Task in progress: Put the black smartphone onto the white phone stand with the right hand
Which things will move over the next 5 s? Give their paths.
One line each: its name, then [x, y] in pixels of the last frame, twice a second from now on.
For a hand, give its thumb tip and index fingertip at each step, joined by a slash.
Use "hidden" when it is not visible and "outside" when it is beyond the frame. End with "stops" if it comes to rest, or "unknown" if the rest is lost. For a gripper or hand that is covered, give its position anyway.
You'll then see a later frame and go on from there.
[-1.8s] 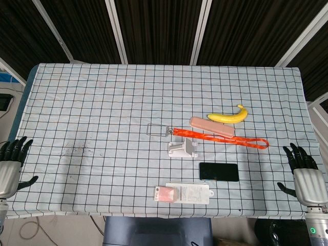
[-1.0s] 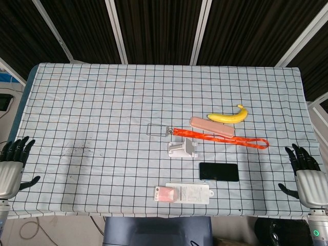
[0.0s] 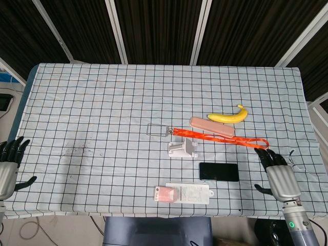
right robot hand: [255, 185]/[255, 149] [235, 183]/[231, 155] [228, 185]/[224, 159] [222, 185]/[218, 160] [218, 184]/[215, 160] [216, 183]/[213, 160] [215, 181]/[213, 160] [215, 181]/[213, 161] [215, 181]/[213, 161] [215, 182]/[213, 162] [217, 177]/[216, 156]

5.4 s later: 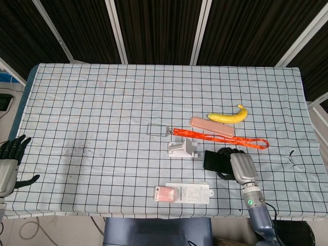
black smartphone: [222, 163] [211, 147] [201, 134] [199, 133] [193, 138] [192, 140] [192, 140] [191, 142] [189, 144] stops
right robot hand: [218, 173]/[218, 152] [208, 158]/[209, 137] [199, 145]/[199, 125] [198, 143]/[198, 125] [193, 149]/[193, 130] [191, 149]/[191, 132] [190, 149]/[191, 132] [188, 150]/[190, 133] [186, 153]/[189, 132] [187, 157]/[195, 127] [199, 159]/[209, 124]

